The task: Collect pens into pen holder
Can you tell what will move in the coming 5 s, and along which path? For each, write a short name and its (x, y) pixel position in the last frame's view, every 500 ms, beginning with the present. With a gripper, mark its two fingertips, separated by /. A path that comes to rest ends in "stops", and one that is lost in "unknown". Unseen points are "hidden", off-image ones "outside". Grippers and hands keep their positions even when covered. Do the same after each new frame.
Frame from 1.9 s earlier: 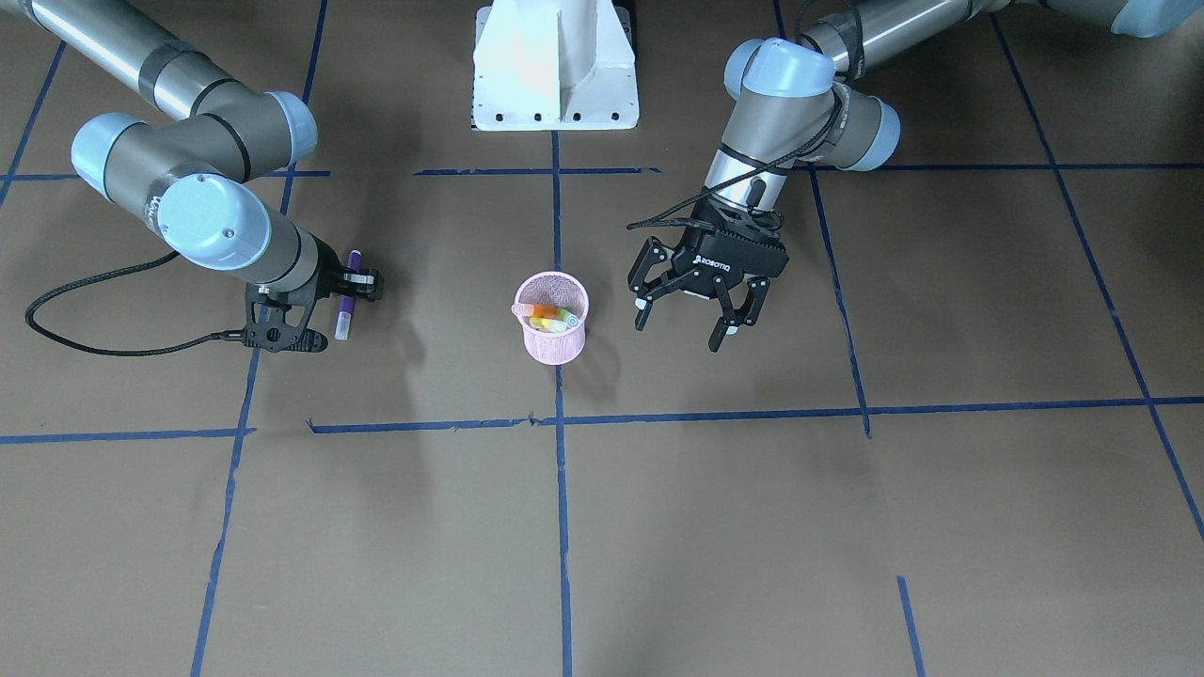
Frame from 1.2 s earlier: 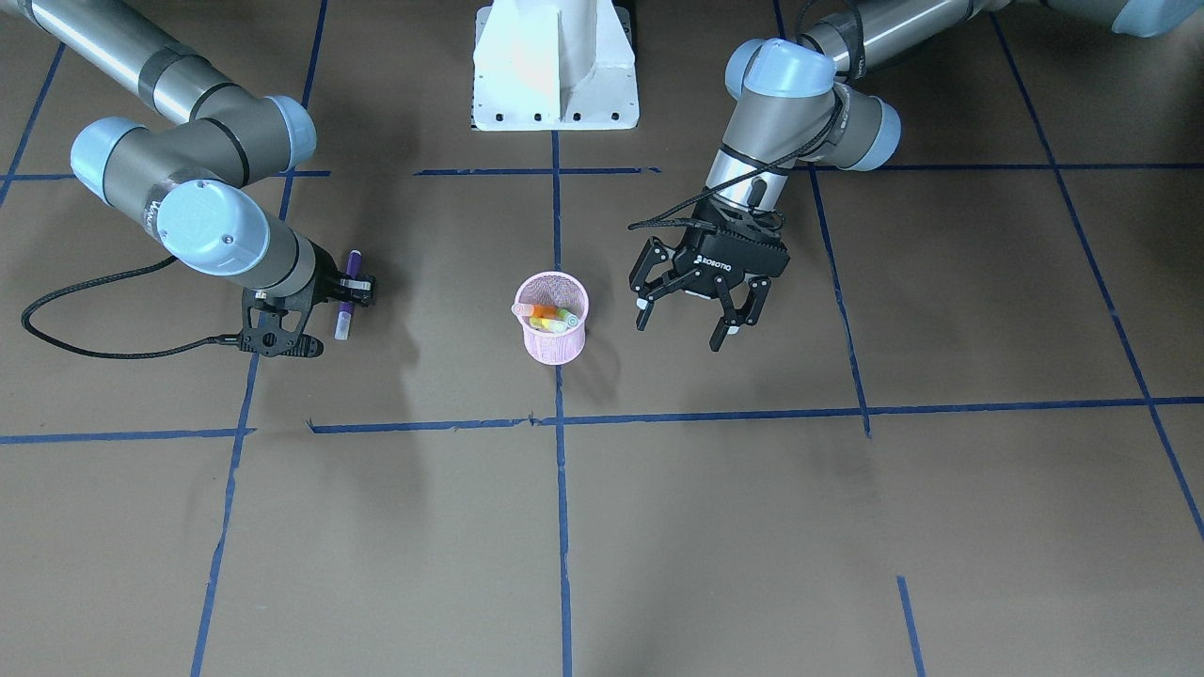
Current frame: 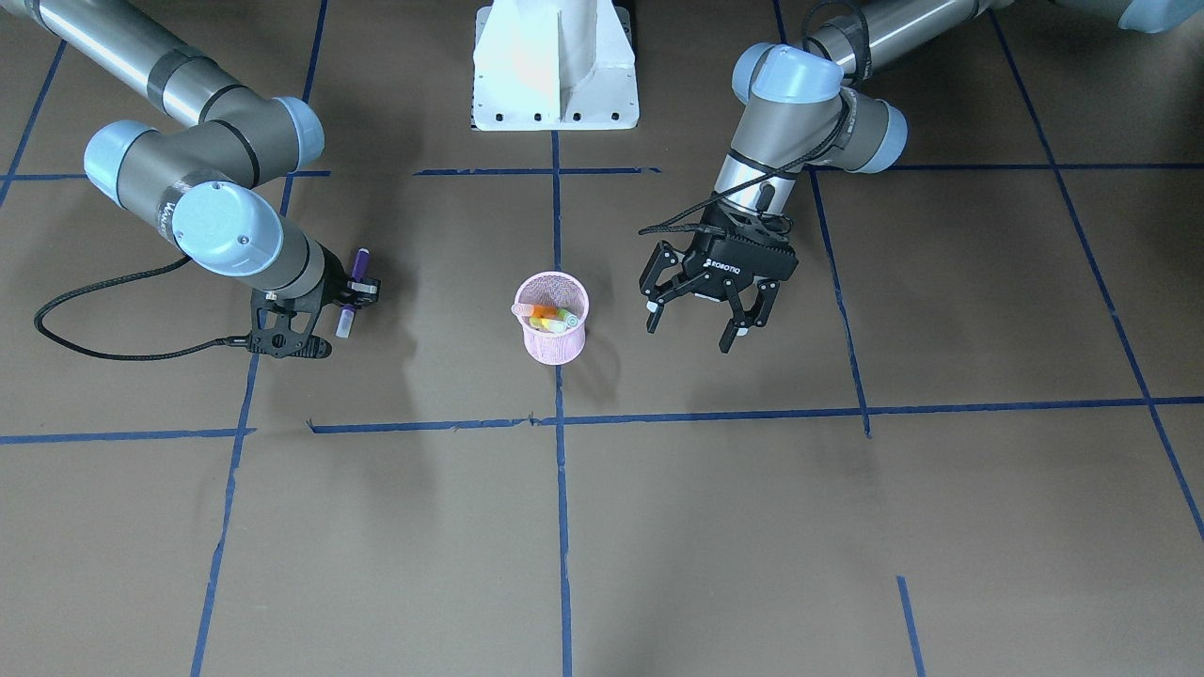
purple highlighter pen: (354, 293) (361, 289) (375, 290) (409, 290) (485, 278) (504, 273) (516, 269) (524, 275) (532, 283) (538, 293) (542, 303)
robot's right gripper: (360, 303)/(348, 302) (366, 300)/(354, 299) (391, 295)/(378, 295) (451, 286)/(438, 286) (495, 280)/(482, 280) (512, 278)/(498, 278) (523, 272)/(509, 272) (532, 278)/(518, 278) (544, 282)/(530, 282) (551, 286)/(526, 286) (578, 264)/(502, 265)

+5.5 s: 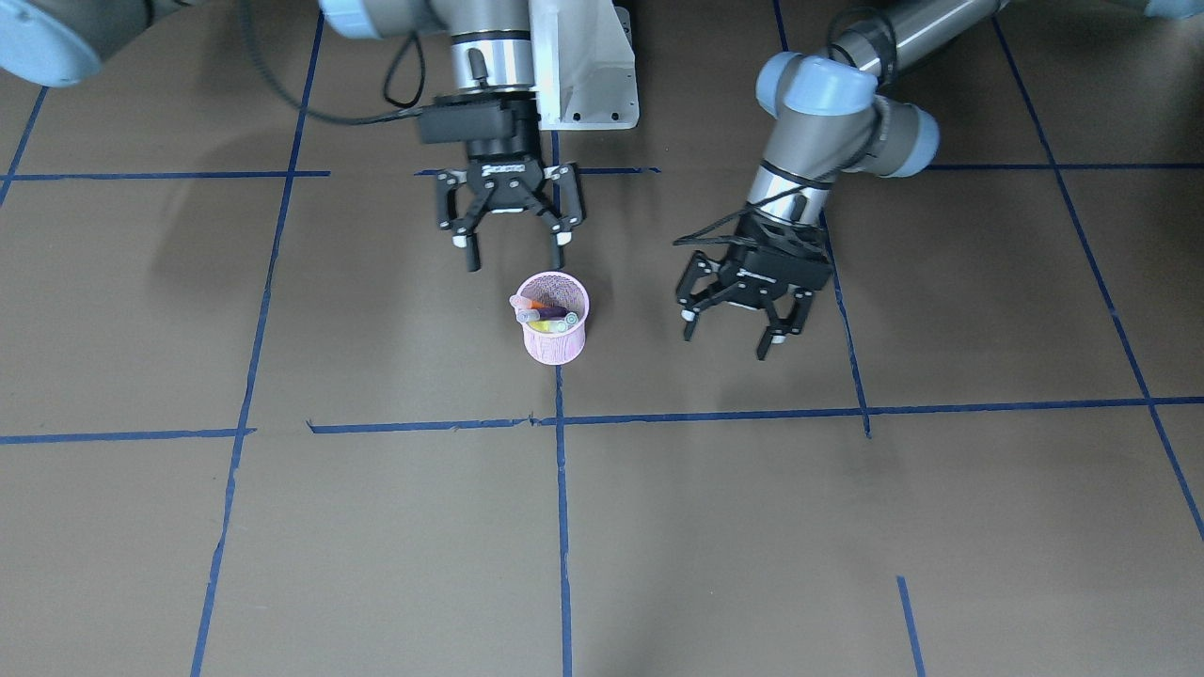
robot's left gripper: (807, 365)/(740, 347) (975, 376)/(903, 355) outside/(1119, 333) outside outside outside outside stops
robot's right gripper: (506, 286)/(425, 288) (328, 318)/(238, 322) (99, 326)/outside outside outside outside outside outside outside outside outside

